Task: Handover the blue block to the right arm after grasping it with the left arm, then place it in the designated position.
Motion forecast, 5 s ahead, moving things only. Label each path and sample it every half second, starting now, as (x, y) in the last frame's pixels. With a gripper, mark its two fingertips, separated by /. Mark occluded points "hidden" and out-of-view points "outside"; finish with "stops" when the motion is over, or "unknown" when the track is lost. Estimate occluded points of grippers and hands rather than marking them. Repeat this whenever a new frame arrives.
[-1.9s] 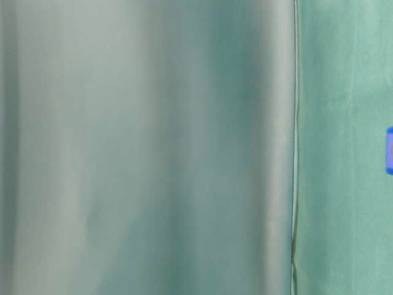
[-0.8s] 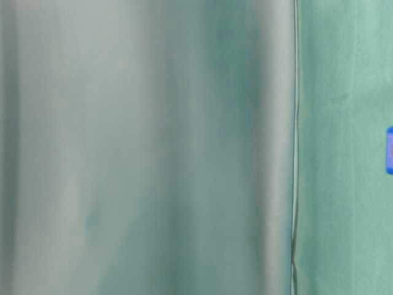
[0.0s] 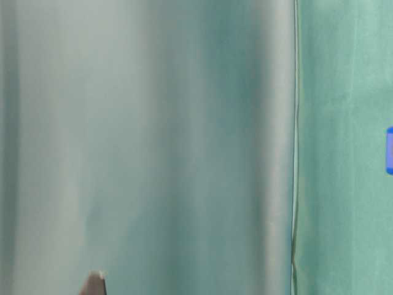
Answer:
left gripper: (94, 272)/(101, 273) (74, 150)/(95, 148) (141, 134)/(147, 132) (195, 129)/(191, 127) (227, 140)/(223, 138) (261, 148)/(255, 146) (298, 153)/(288, 151) (335, 157)/(321, 157) (361, 160)/(348, 159) (373, 159)/(365, 158) (385, 159)/(382, 156)

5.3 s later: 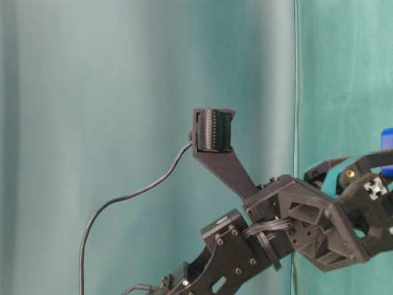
blue block: (388, 152) (384, 152) (333, 157) (263, 163) (193, 167) (147, 170) (139, 172) (139, 171) (120, 188) (85, 217) (50, 247)
left gripper: (392, 159)/(392, 155) (392, 156)/(389, 156) (352, 156)/(343, 160) (286, 159)/(274, 164) (212, 162)/(202, 170) (164, 165)/(158, 176) (156, 166)/(151, 178) (156, 166)/(151, 178) (134, 183)/(134, 194) (93, 213)/(103, 221) (53, 243)/(73, 249)

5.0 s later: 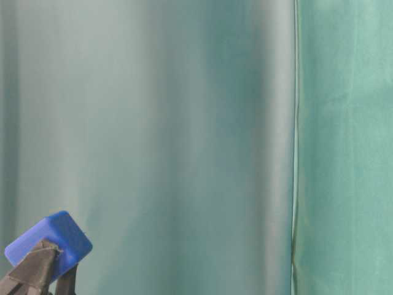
blue block: (49, 248) (49, 248) (51, 249) (58, 250) (63, 251) stops
left gripper: (52, 244)/(72, 250) (53, 244)/(72, 250) (55, 244)/(74, 250) (62, 246)/(80, 251) (68, 247)/(84, 252) stops
right gripper: outside outside outside outside outside outside outside outside (74, 66)/(3, 87) (79, 154)/(7, 172) (85, 224)/(13, 240)

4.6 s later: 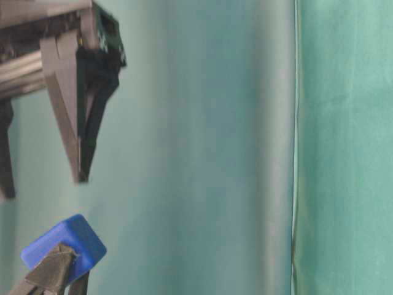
blue block: (63, 251) (63, 251) (63, 251) (65, 252) (68, 252) (72, 252) (75, 250) (77, 249) (79, 192) (73, 157) (73, 153)
left gripper: (68, 247)/(85, 252) (68, 247)/(85, 252) (69, 247)/(85, 252) (71, 248)/(86, 253) (75, 248)/(90, 254) (80, 251)/(95, 255) (84, 258)/(101, 256) (89, 265)/(107, 258) (107, 259)/(115, 261) (101, 273)/(106, 277) (98, 277)/(103, 281)
right gripper: (81, 181)/(9, 198) (87, 238)/(14, 252) (93, 252)/(20, 265) (98, 259)/(26, 272) (100, 258)/(34, 272) (103, 256)/(40, 270) (105, 253)/(43, 267) (107, 250)/(47, 265) (107, 192)/(48, 208) (101, 156)/(42, 174) (94, 152)/(40, 166)

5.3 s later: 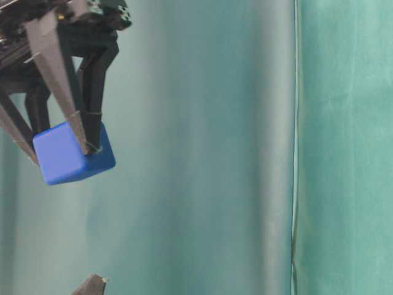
blue block: (74, 153) (65, 144) (64, 131) (66, 130) (66, 130) (73, 127) (108, 112) (128, 109) (148, 106) (222, 127) (311, 142)
right gripper: (91, 153)/(40, 164) (61, 150)/(38, 145) (50, 140)/(46, 134) (52, 140)/(48, 133) (52, 140)/(48, 133) (61, 137)/(56, 131) (102, 122)/(96, 117) (126, 119)/(115, 117) (149, 117)/(133, 117) (230, 140)/(207, 141) (325, 156)/(293, 157)

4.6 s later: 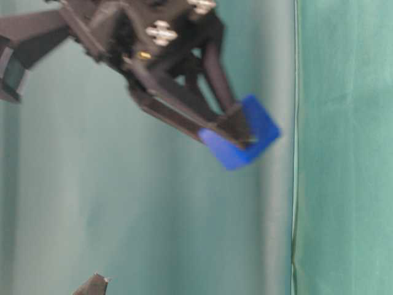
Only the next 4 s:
blue block: (239, 132) (333, 144) (361, 159) (383, 172) (381, 177) (383, 159) (383, 152) stops
right gripper: (249, 145)/(224, 146) (349, 159)/(315, 160) (373, 166)/(352, 169) (392, 175)/(380, 178) (392, 190)/(376, 184) (392, 199)/(374, 194) (328, 193)/(314, 189) (226, 169)/(219, 165) (174, 152)/(170, 148)

